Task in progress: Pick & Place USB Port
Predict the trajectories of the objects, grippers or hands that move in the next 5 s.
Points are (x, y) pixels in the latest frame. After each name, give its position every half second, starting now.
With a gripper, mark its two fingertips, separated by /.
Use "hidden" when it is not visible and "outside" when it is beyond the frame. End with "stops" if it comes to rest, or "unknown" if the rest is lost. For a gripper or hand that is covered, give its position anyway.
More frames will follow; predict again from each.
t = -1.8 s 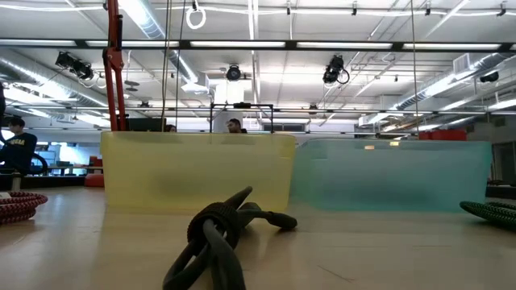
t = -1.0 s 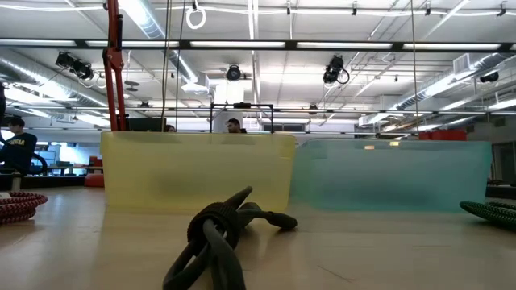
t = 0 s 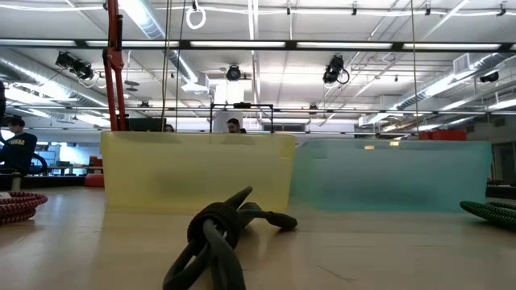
robot's left gripper: outside outside (229, 74)/(231, 72) (208, 134)/(211, 130) (210, 135)/(225, 119) (108, 128)/(120, 109) outside outside outside outside outside

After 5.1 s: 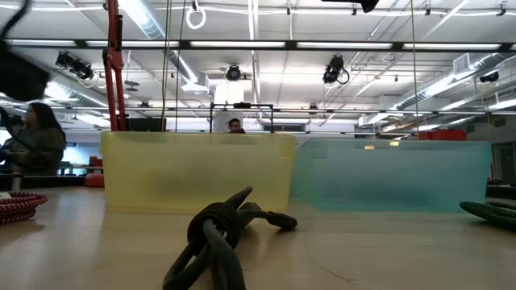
small black cable bundle: hidden (106, 103) (210, 45) (235, 101) hidden hidden hidden hidden hidden hidden hidden
red braided cable: (16, 207) (16, 207) (16, 207) (16, 207) (16, 207) (16, 207) (16, 207) (16, 207) (16, 206) (25, 164) (71, 7)
robot's left gripper: outside (105, 96)/(109, 94) (218, 46)/(221, 42) (243, 100)/(246, 98) (239, 117)/(254, 104) (189, 123)/(205, 105) (41, 119)/(70, 88) outside outside outside outside
robot's right gripper: outside outside/(322, 2) outside/(320, 2) outside/(320, 3) outside/(322, 6) (327, 12)/(327, 18) (326, 12)/(326, 18) (326, 11)/(326, 17) (326, 10)/(326, 16) (326, 10)/(326, 16) (318, 3)/(319, 9)

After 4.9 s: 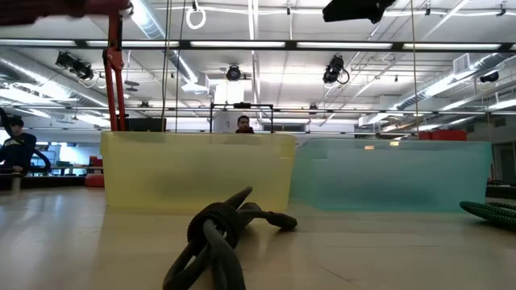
red braided cable: (56, 6) (131, 7) (206, 8) (262, 8) (249, 6) (260, 6) (287, 24) (337, 84) (355, 125) hidden hidden
robot's left gripper: (71, 11)/(72, 5) outside outside outside outside outside outside outside stops
robot's right gripper: (324, 14)/(325, 19) outside outside outside outside outside outside (315, 46)/(315, 47) (338, 106)/(339, 109) (338, 88)/(345, 102) (459, 74)/(457, 110)

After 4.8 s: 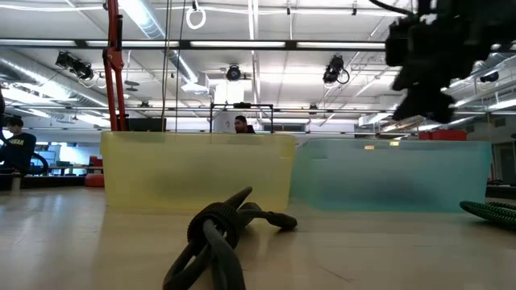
green cable bundle: hidden hidden hidden hidden hidden hidden hidden hidden (436, 90) (411, 101) (369, 120)
robot's right gripper: (393, 89)/(394, 117) outside outside outside outside outside outside outside (445, 65)/(445, 66) (370, 59)/(371, 60) (352, 101)/(353, 105)

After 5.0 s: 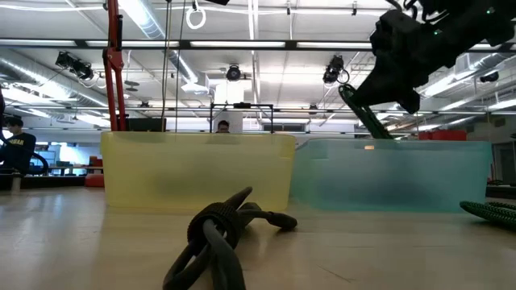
green braided cable: (498, 214) (498, 214) (498, 214) (498, 214) (498, 214) (498, 214) (500, 215) (505, 216) (508, 225) (466, 178) (367, 23)
robot's right gripper: (352, 101)/(353, 105) (345, 62)/(344, 85) outside/(392, 18) (437, 11)/(392, 39) outside/(488, 105) outside outside outside outside (514, 163)/(514, 164) (336, 3)/(336, 3)

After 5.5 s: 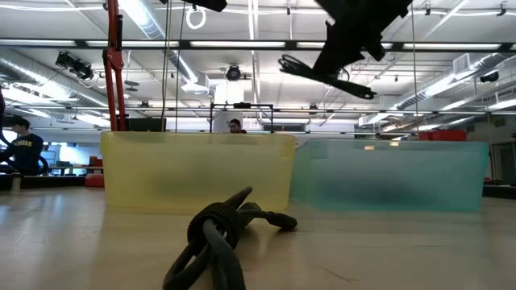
green braided cable: (327, 77) (355, 131) hidden hidden hidden hidden hidden hidden hidden hidden hidden
black cable with strap: (221, 237) (221, 237) (221, 237) (221, 237) (221, 237) (221, 237) (221, 237) (230, 242) (260, 185) (251, 74) (194, 37)
robot's left gripper: (222, 9)/(225, 6) (222, 10)/(224, 7) (222, 10)/(224, 6) (224, 32)/(228, 25) (204, 138)/(216, 127) (202, 165)/(219, 150) (220, 187)/(240, 169) (231, 233)/(249, 219) (255, 204)/(255, 204) (286, 2)/(286, 2) (217, 18)/(217, 18)
robot's right gripper: (314, 74)/(314, 74) (339, 128)/(339, 128) (327, 132)/(334, 134) (324, 123)/(333, 124) (325, 117)/(332, 117) (326, 119)/(333, 119) stops

